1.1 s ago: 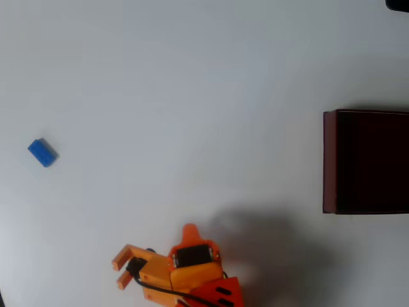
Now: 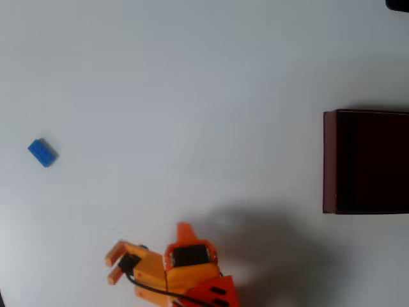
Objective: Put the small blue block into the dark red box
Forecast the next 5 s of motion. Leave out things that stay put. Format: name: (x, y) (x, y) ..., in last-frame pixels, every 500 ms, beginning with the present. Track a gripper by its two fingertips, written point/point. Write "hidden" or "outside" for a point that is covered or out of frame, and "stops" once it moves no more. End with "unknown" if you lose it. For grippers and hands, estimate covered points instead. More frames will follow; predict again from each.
small blue block: (42, 153) (42, 153) (42, 153) hidden hidden hidden hidden hidden hidden hidden (278, 190)
orange robot gripper: (183, 223)/(185, 228) (149, 209)/(146, 212) (102, 184)/(89, 185) (83, 171)/(65, 176) (72, 161)/(52, 171) (62, 152)/(39, 165) (52, 149)/(35, 162) (44, 149)/(33, 159) (64, 146)/(53, 157) (131, 153)/(118, 163) (311, 189)/(292, 199)

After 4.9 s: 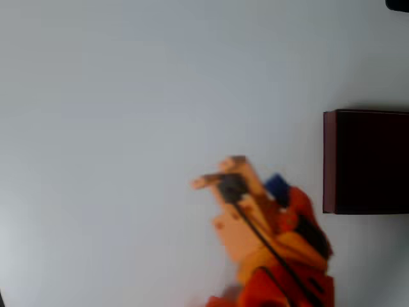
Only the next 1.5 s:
small blue block: (278, 190) hidden (383, 174) (383, 174)
orange robot gripper: (291, 190)/(272, 201) (391, 184)/(374, 193) (382, 182)/(365, 192) (280, 200)/(274, 208)

